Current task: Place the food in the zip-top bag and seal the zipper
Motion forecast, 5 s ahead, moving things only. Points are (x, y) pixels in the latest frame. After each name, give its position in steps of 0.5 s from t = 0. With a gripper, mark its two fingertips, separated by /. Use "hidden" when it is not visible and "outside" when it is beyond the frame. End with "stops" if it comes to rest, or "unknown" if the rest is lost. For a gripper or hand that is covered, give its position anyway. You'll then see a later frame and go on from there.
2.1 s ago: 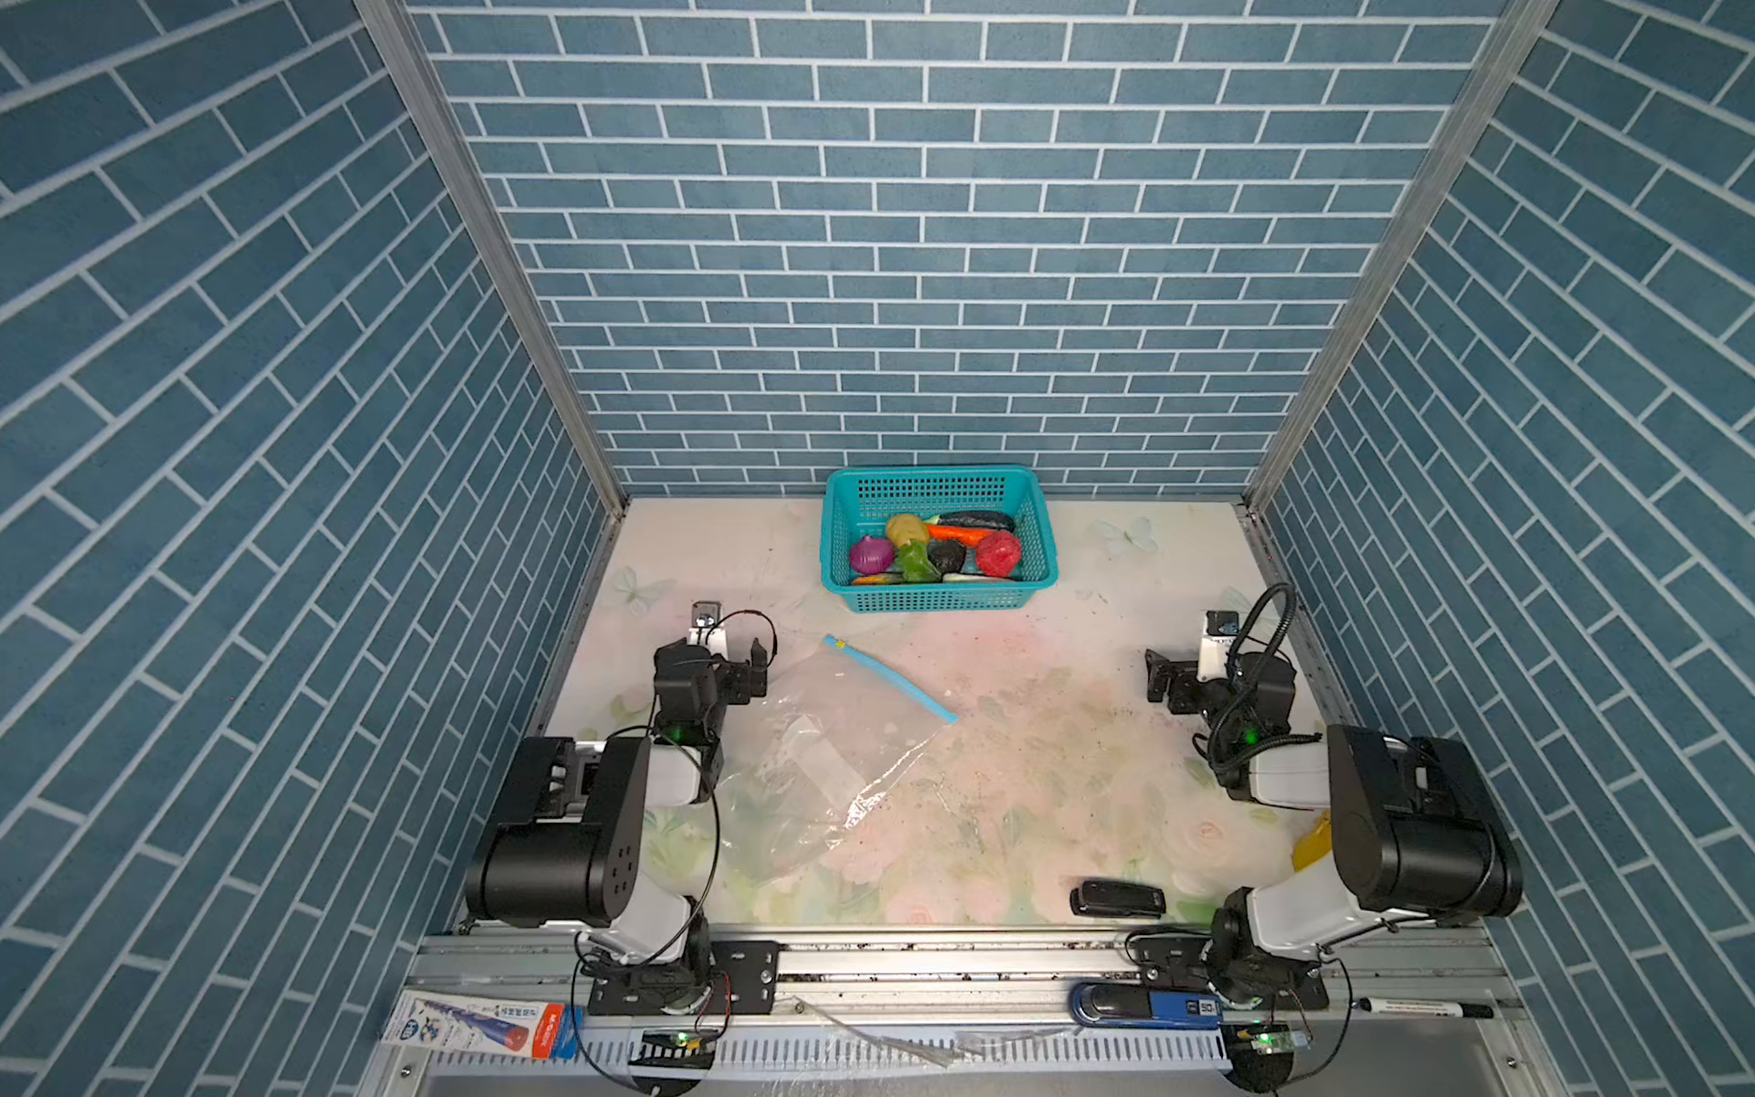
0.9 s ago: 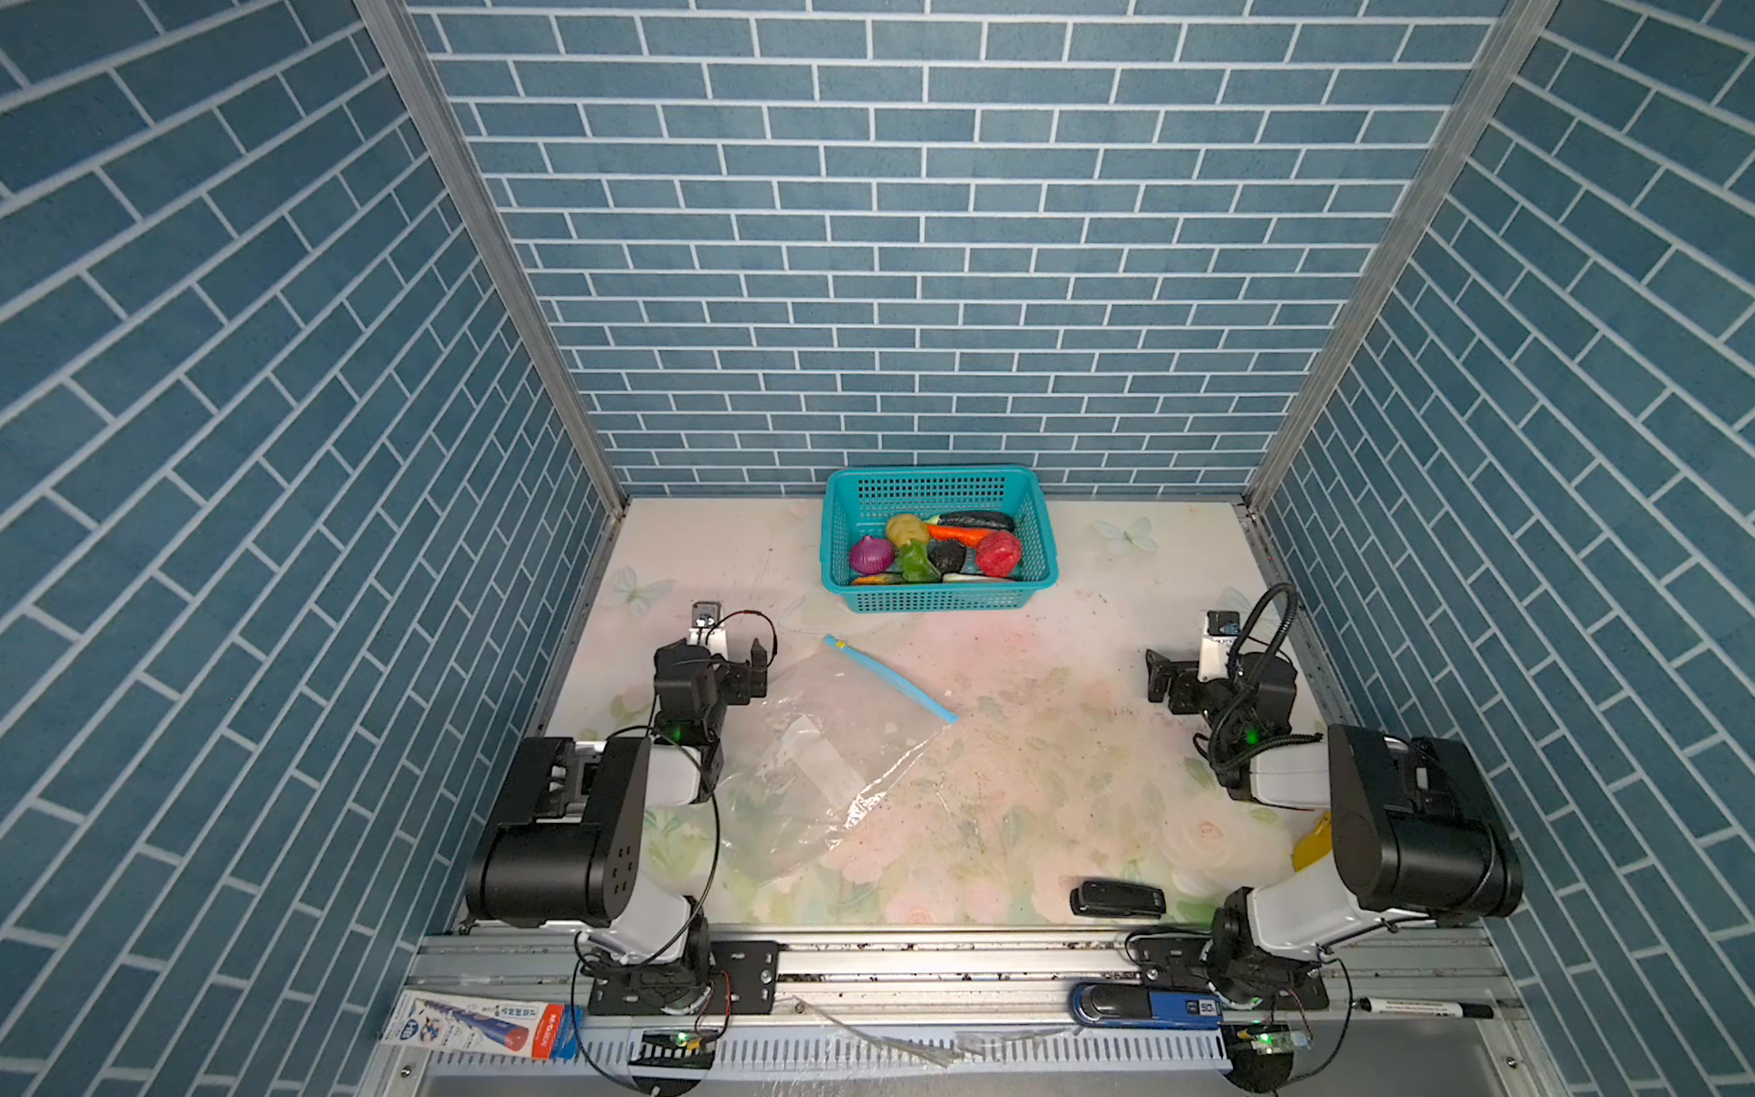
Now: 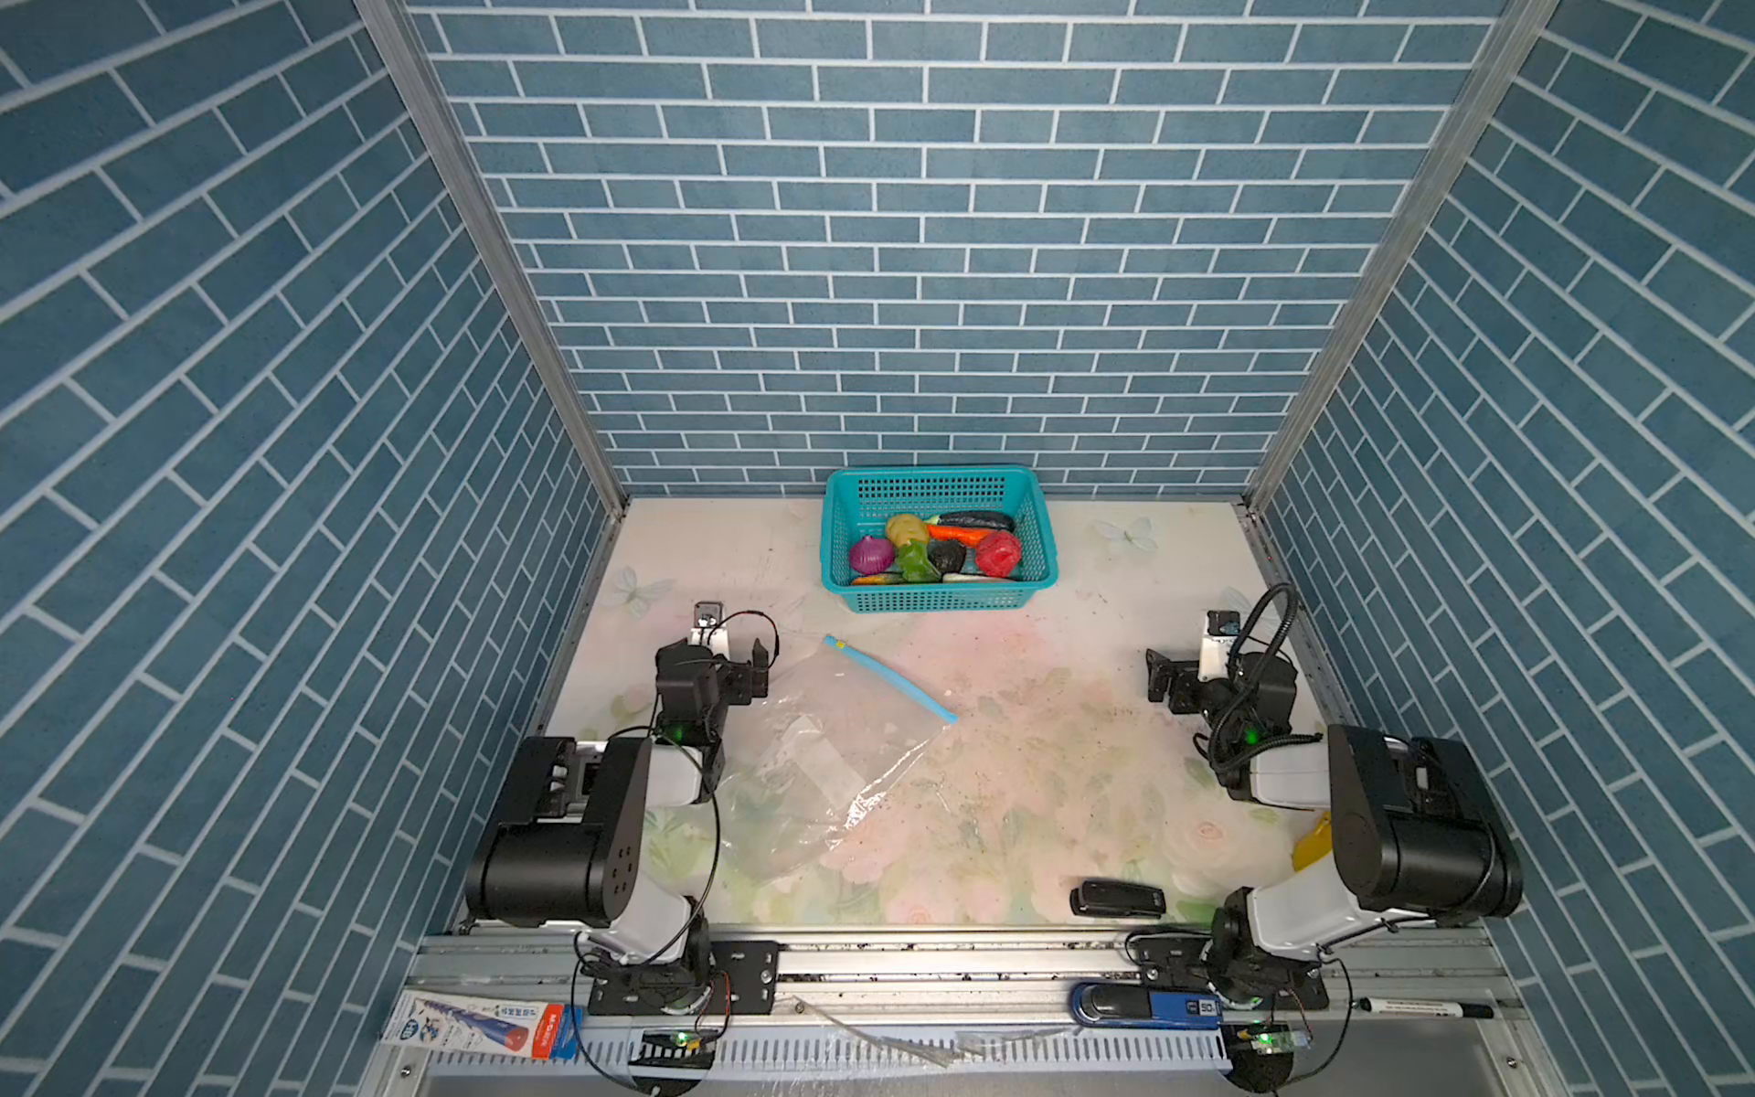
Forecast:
clear zip-top bag with blue zipper: (814, 757) (814, 757) (814, 757) (814, 757) (814, 757) (814, 757) (814, 757) (807, 757) (791, 760) (777, 765) (771, 768)
robot's left gripper: (691, 642)/(757, 644) (693, 642)/(759, 645) (714, 573)/(784, 572) (764, 632)/(829, 620) (765, 727)/(829, 711) (764, 742)/(828, 724) (761, 751)/(824, 731) (761, 751)/(824, 731) (786, 709)/(842, 686) (821, 691)/(867, 671) (834, 681)/(873, 666)
robot's right gripper: (1150, 653)/(1212, 653) (1151, 653)/(1214, 653) (1121, 609)/(1189, 611) (1005, 663)/(1060, 663) (924, 663)/(960, 655) (901, 682)/(930, 677) (902, 695)/(916, 694) (899, 691)/(900, 691) (898, 698)/(898, 698) (883, 710)/(883, 709) (878, 718)/(879, 717)

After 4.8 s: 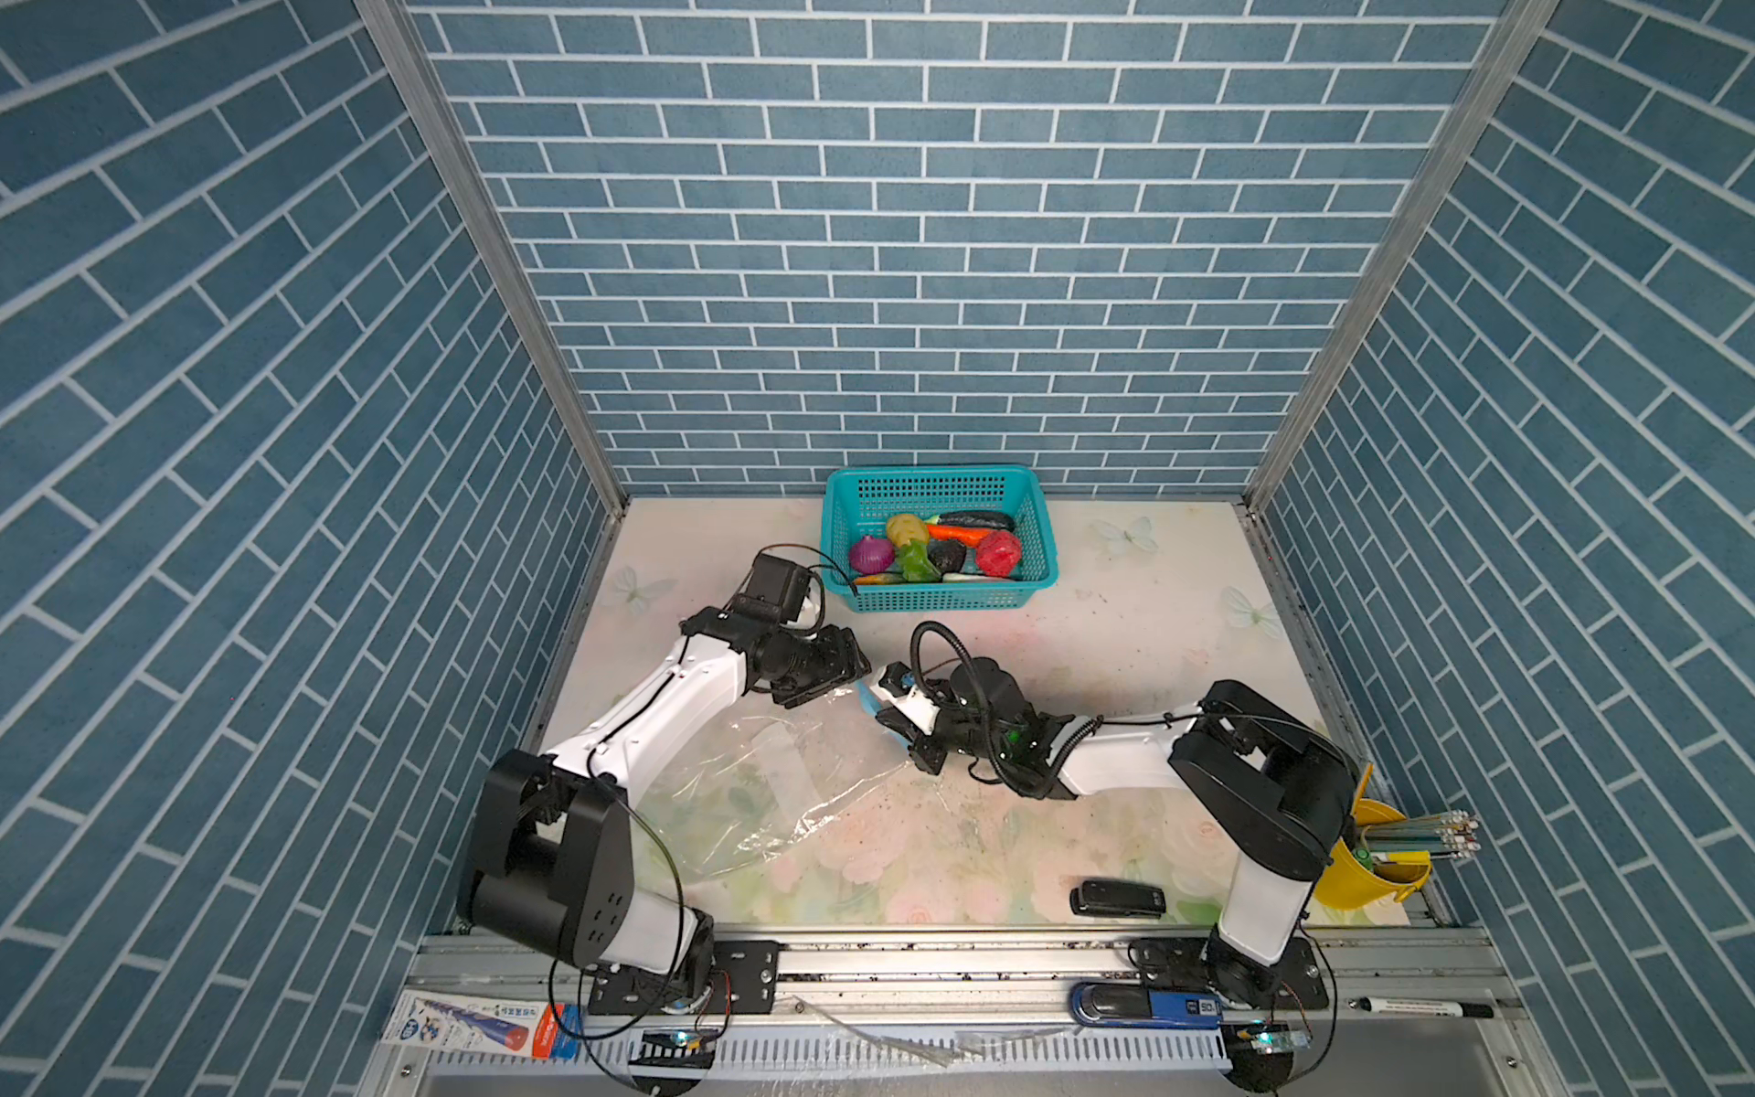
clear zip-top bag with blue zipper: (771, 768) (771, 768) (773, 765) (776, 757) (781, 745) (783, 735) (775, 729) stops
robot's left gripper: (830, 687)/(870, 669) (841, 680)/(877, 672) (851, 687)/(861, 686) (854, 688)/(855, 688) (847, 665)/(848, 665) stops
robot's right gripper: (879, 718)/(880, 717) (875, 710)/(875, 710) (876, 709)/(877, 708) (874, 711)/(875, 708) (882, 702)/(904, 674) (908, 672)/(937, 659) (894, 684)/(923, 671) (892, 664)/(921, 659) (857, 696)/(886, 689) (905, 670)/(936, 664) (956, 551)/(990, 546)

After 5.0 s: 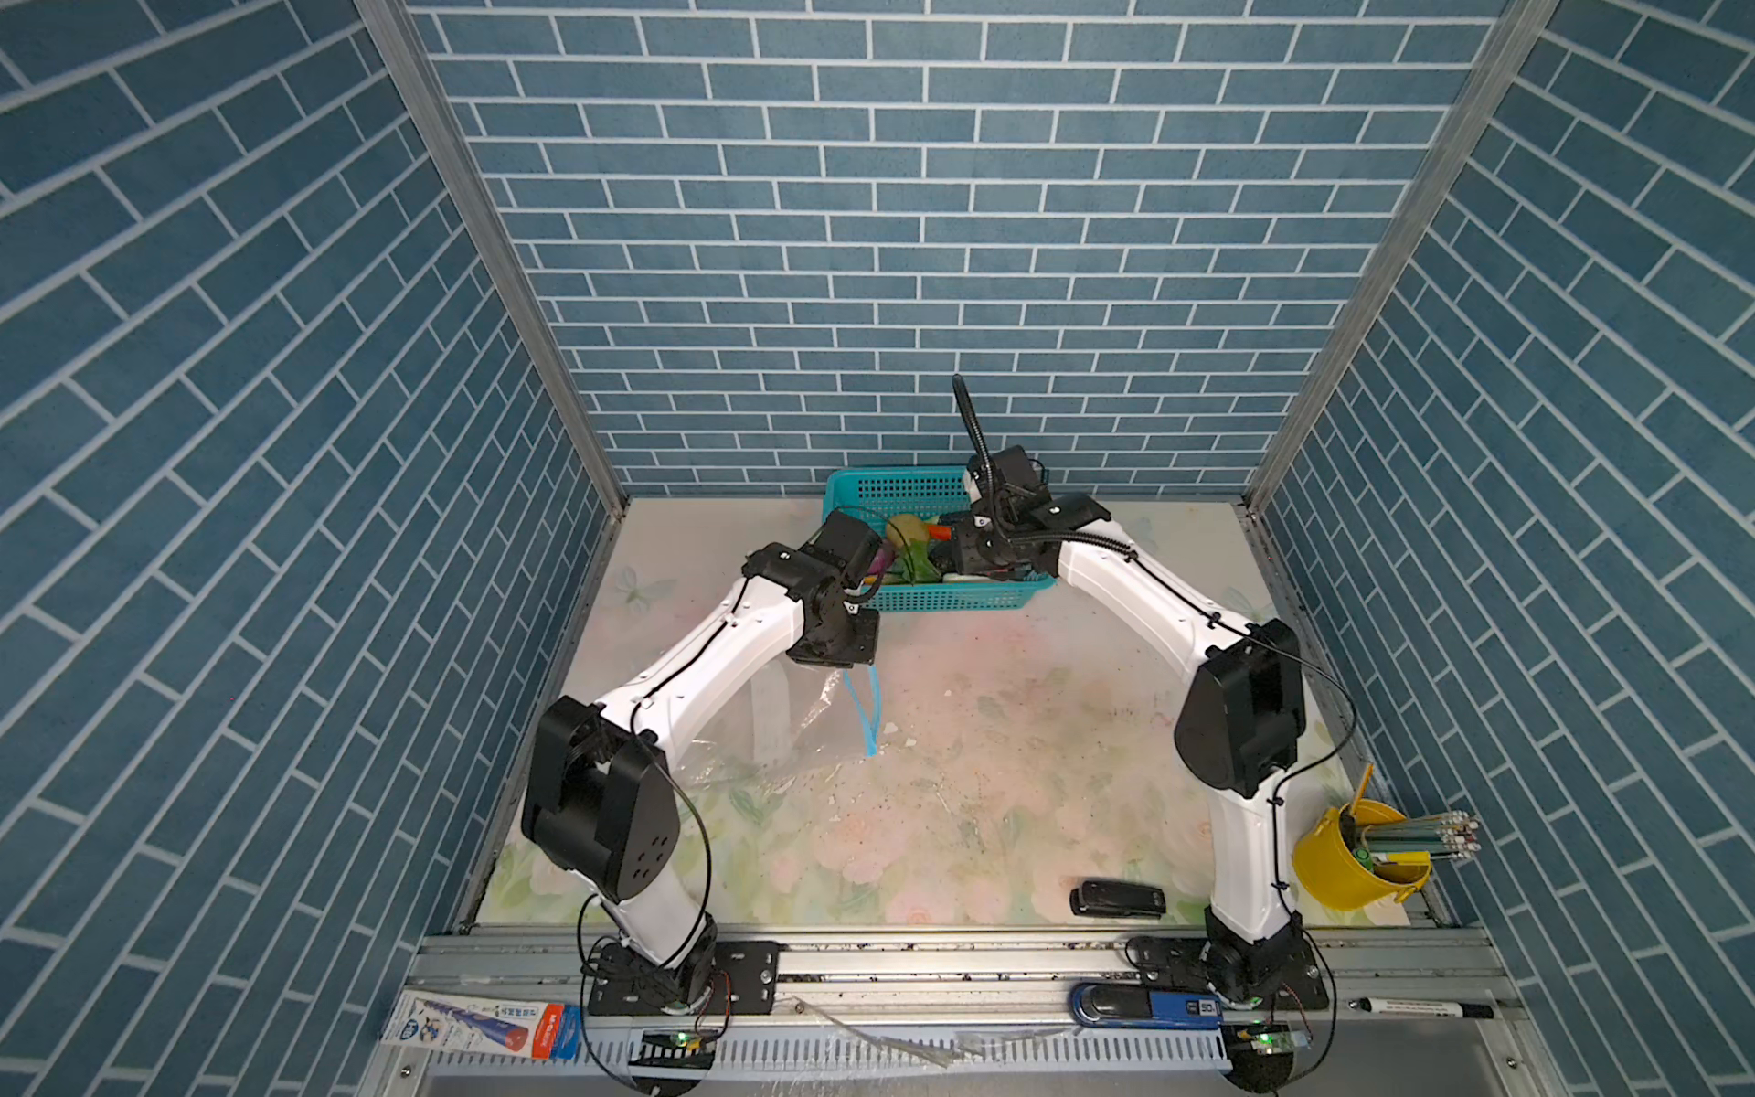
teal plastic vegetable basket: (938, 540) (940, 542) (957, 557) (978, 570) (999, 580) stops
purple onion: (872, 554) (874, 556) (888, 568) (902, 584) (922, 596) stops
yellow potato: (905, 532) (909, 534) (924, 548) (940, 562) (957, 572) stops
robot's right gripper: (956, 551)/(990, 546) (985, 579)/(1014, 576) (1011, 604)/(1039, 600) (1047, 618)/(1072, 610) (1076, 619)/(1101, 610) (1057, 597)/(1083, 591) (1014, 569)/(1041, 563) (959, 558)/(986, 552) (915, 588)/(955, 575) (905, 604)/(948, 586) (903, 607)/(943, 587)

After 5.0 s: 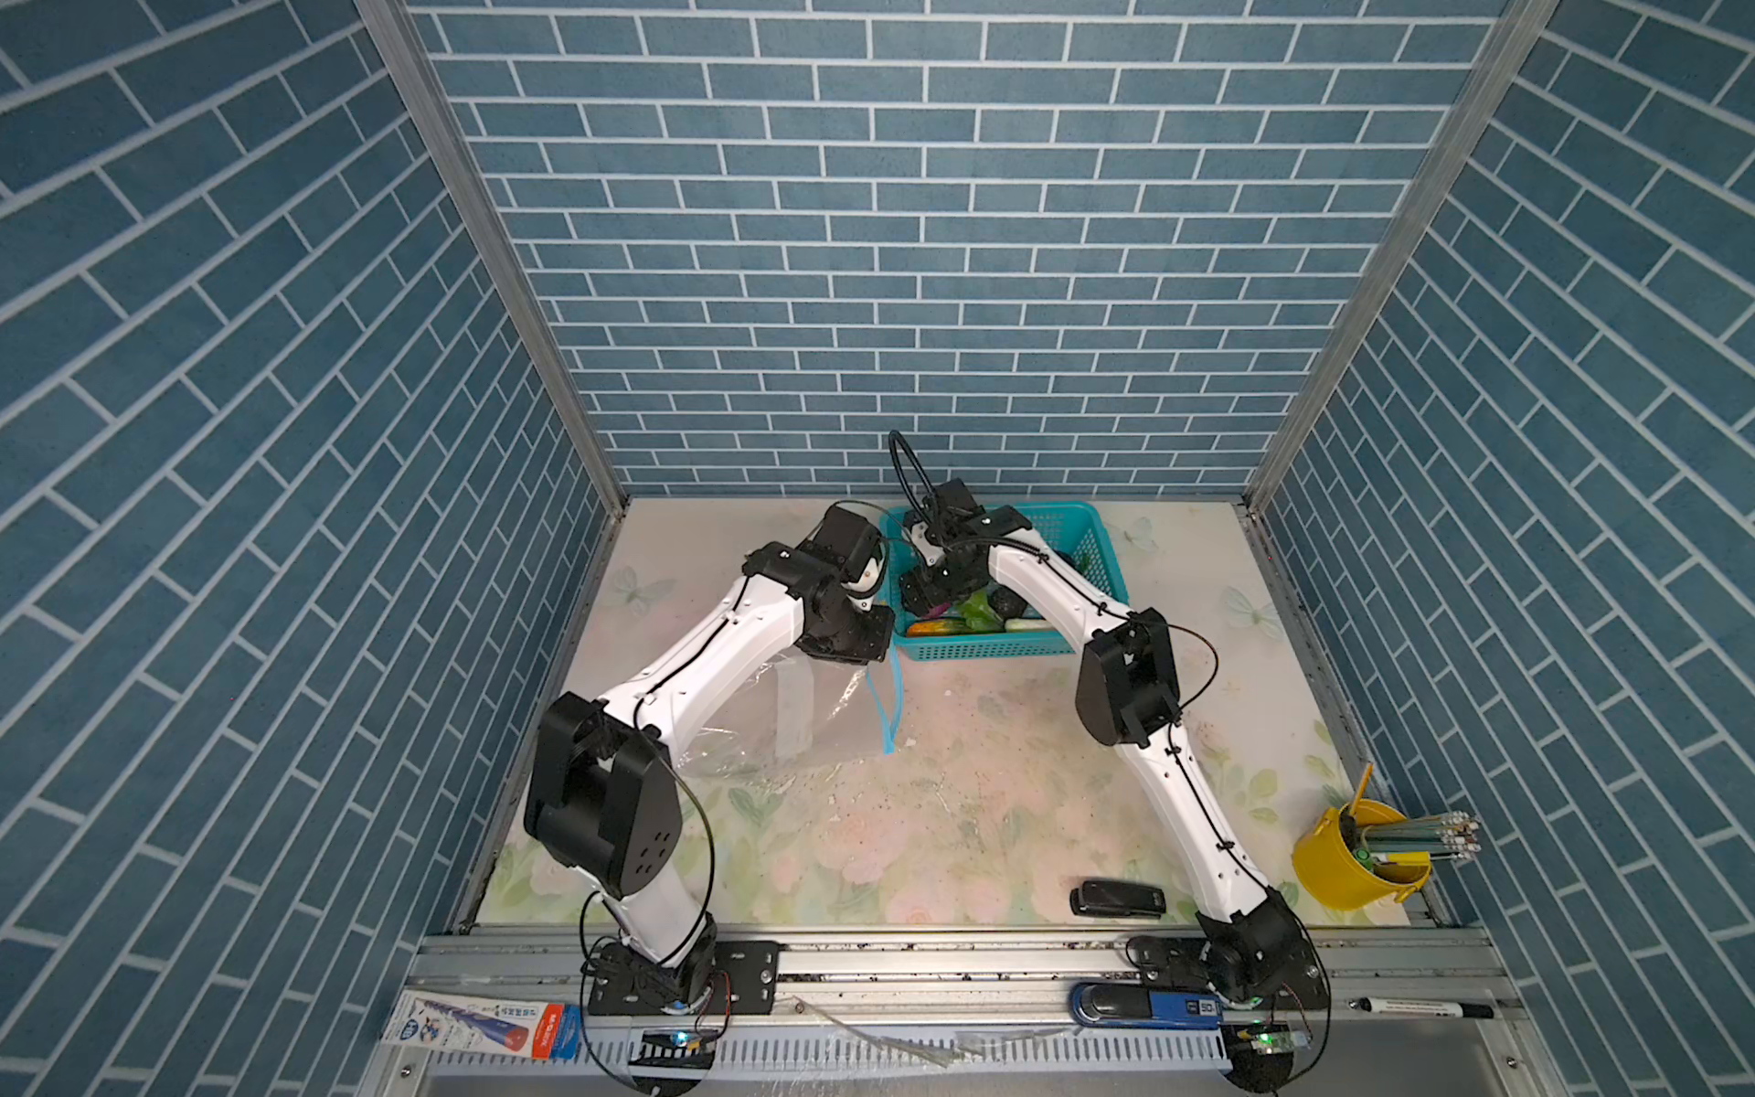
purple onion: (927, 598) (927, 598) (932, 576) (949, 573) (956, 586) (927, 606) (917, 618) (912, 633) (912, 647) stops
robot's right gripper: (903, 607)/(943, 587) (903, 606)/(941, 589) (911, 579)/(950, 569) (931, 576)/(968, 571) (934, 593)/(969, 591) (903, 611)/(933, 607) (891, 622)/(920, 617) (890, 633)/(918, 628) (891, 655)/(919, 649) (885, 667)/(900, 642) (886, 680)/(897, 645)

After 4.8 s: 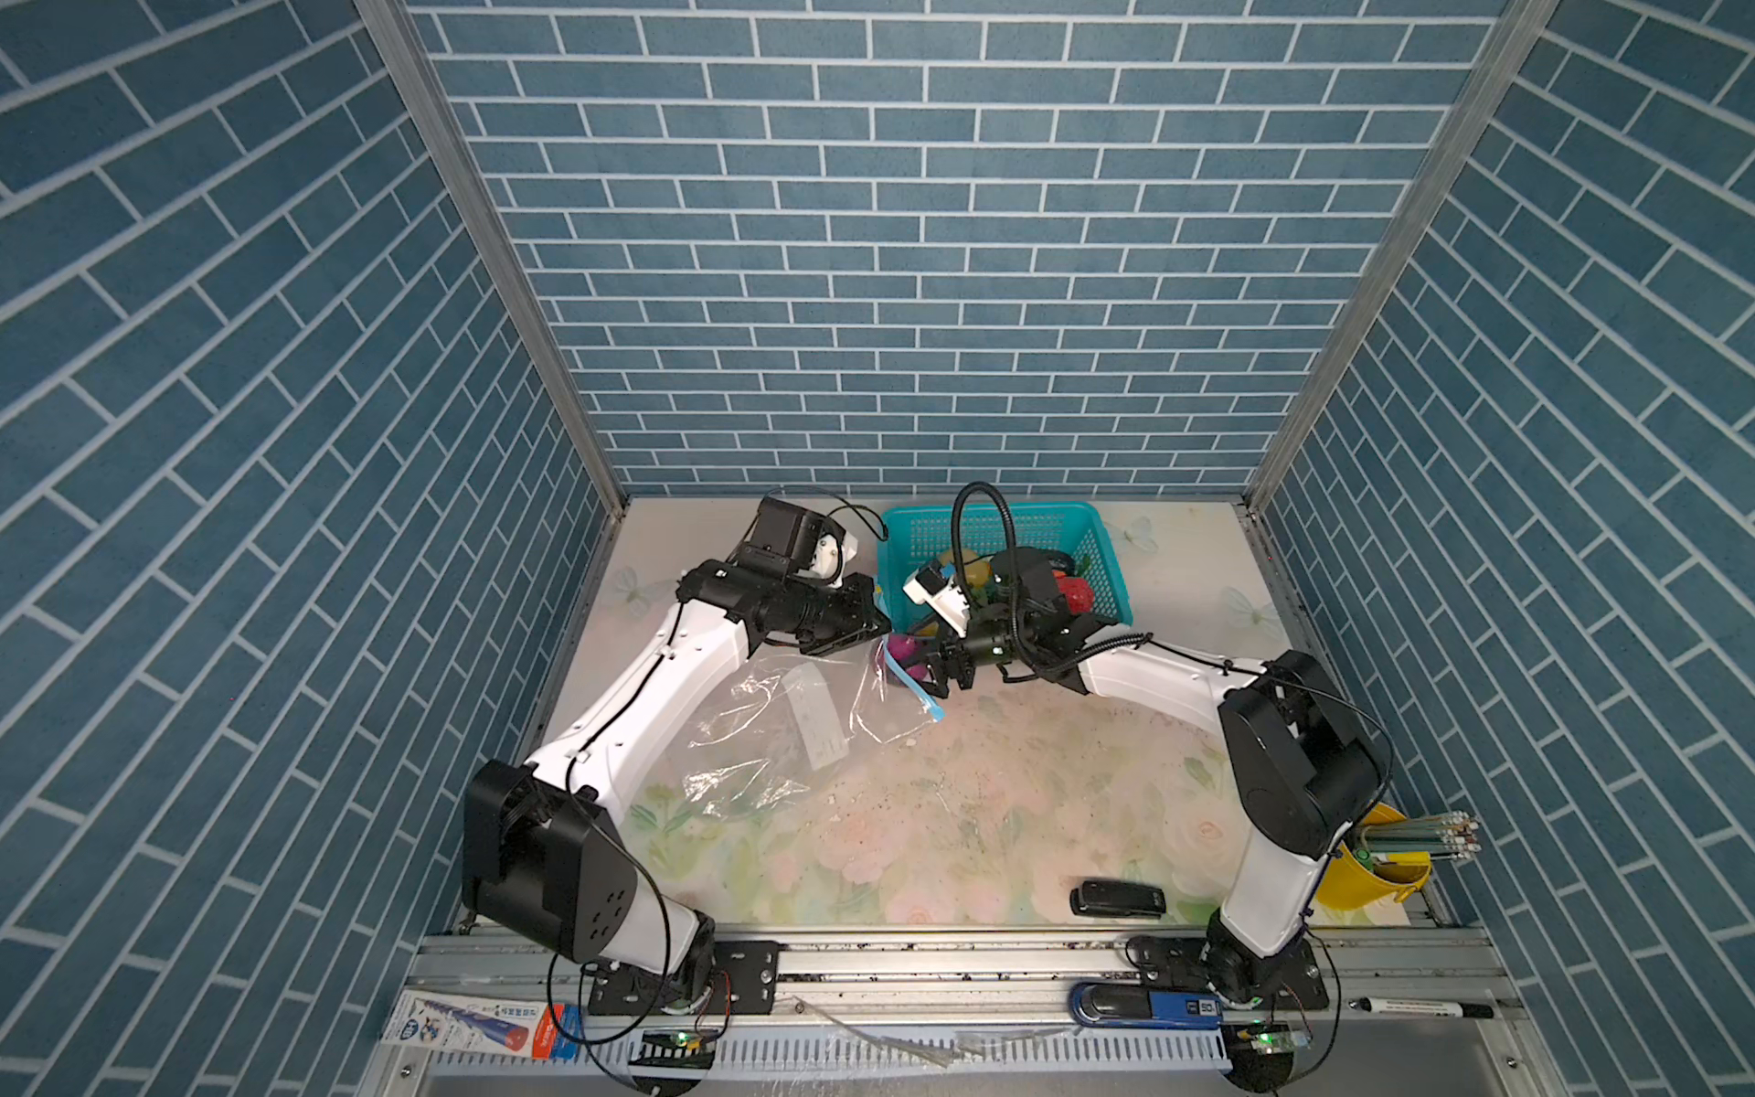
purple onion: (908, 655) (910, 659) (912, 662) (908, 669) (903, 675) (881, 694) (817, 714) (751, 727) stops
robot's right gripper: (885, 676)/(897, 644) (892, 700)/(900, 662) (899, 692)/(902, 646) (899, 692)/(898, 644) (896, 702)/(895, 657) (894, 704)/(895, 656) (892, 705)/(894, 655) (914, 689)/(922, 639) (948, 650)/(972, 617) (974, 582)/(1018, 564) (958, 589)/(998, 571)

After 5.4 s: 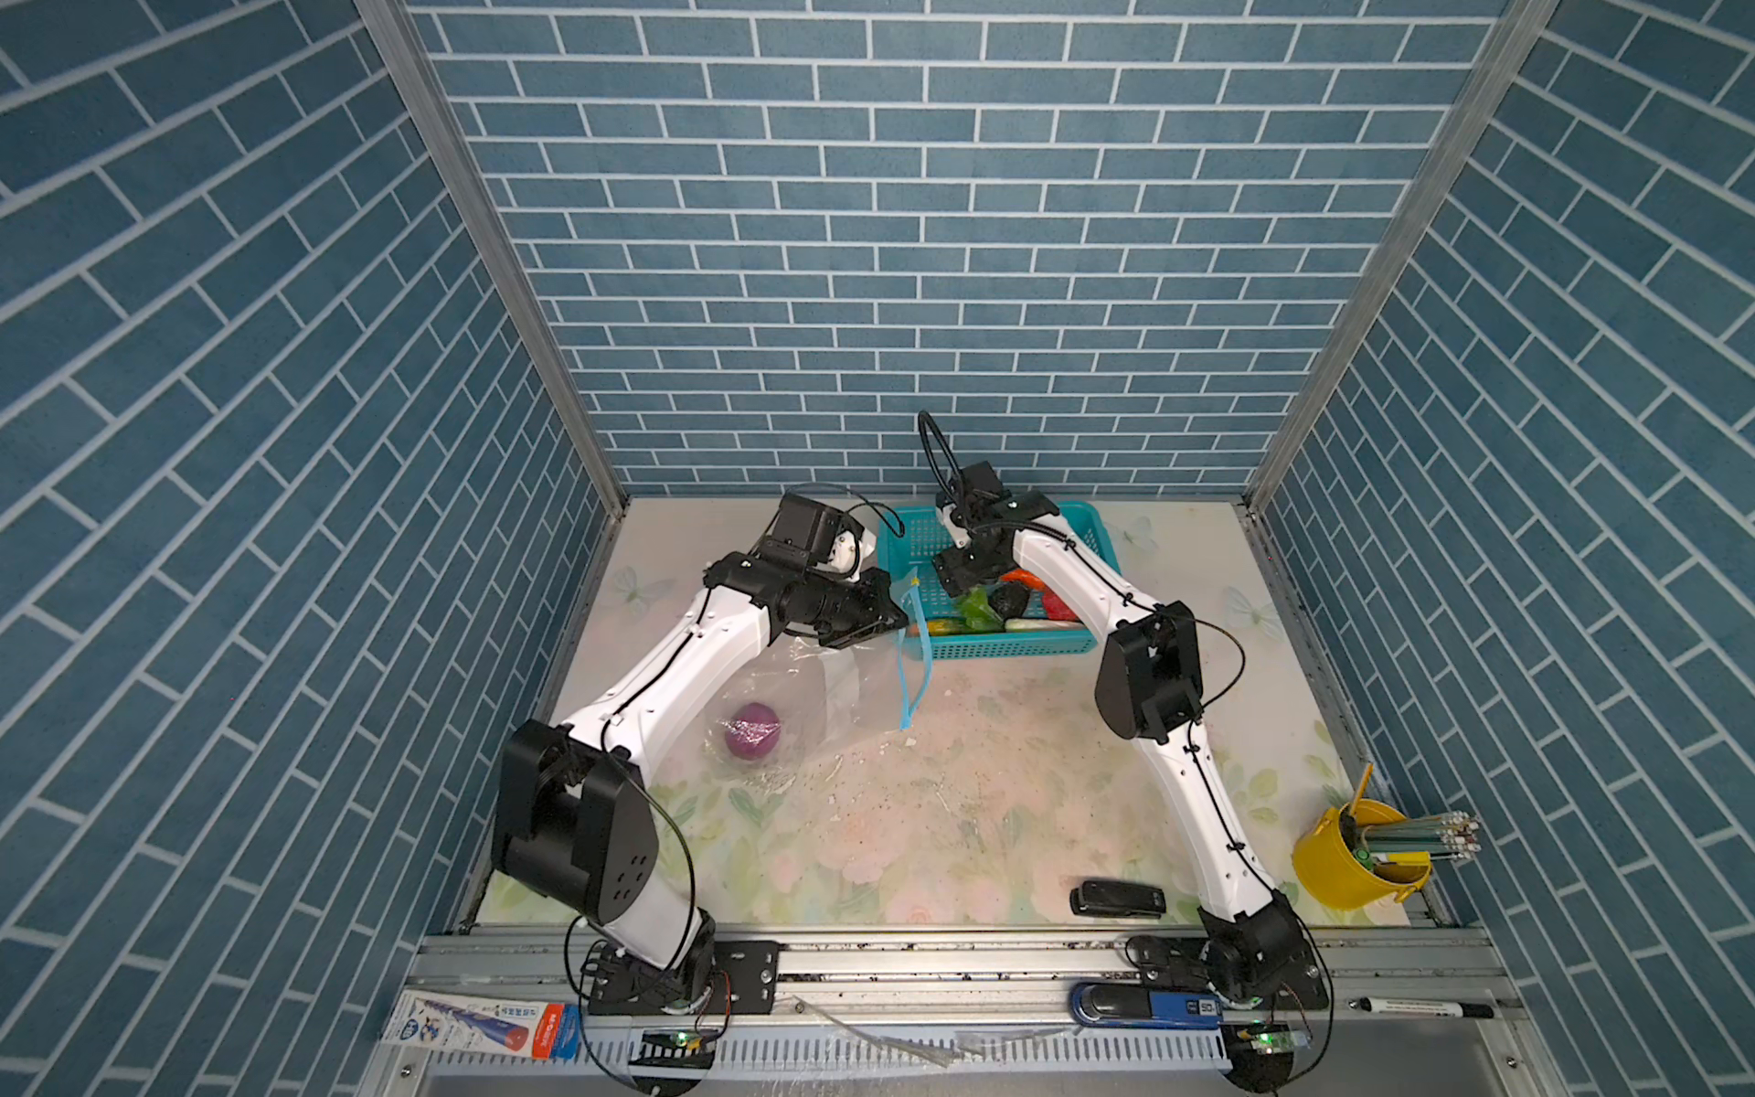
yellow potato: (960, 568) (960, 568) (957, 568) (957, 557) (957, 547) (960, 557) (967, 566) (973, 575) (959, 605) (945, 635) (938, 639)
robot's right gripper: (944, 583)/(984, 564) (944, 583)/(984, 565) (940, 579)/(975, 564) (939, 577)/(975, 562) (945, 560)/(980, 546) (950, 575)/(984, 561) (955, 578)/(989, 563) (965, 598)/(995, 581) (961, 627)/(987, 609) (942, 665)/(964, 645) (934, 666)/(957, 646)

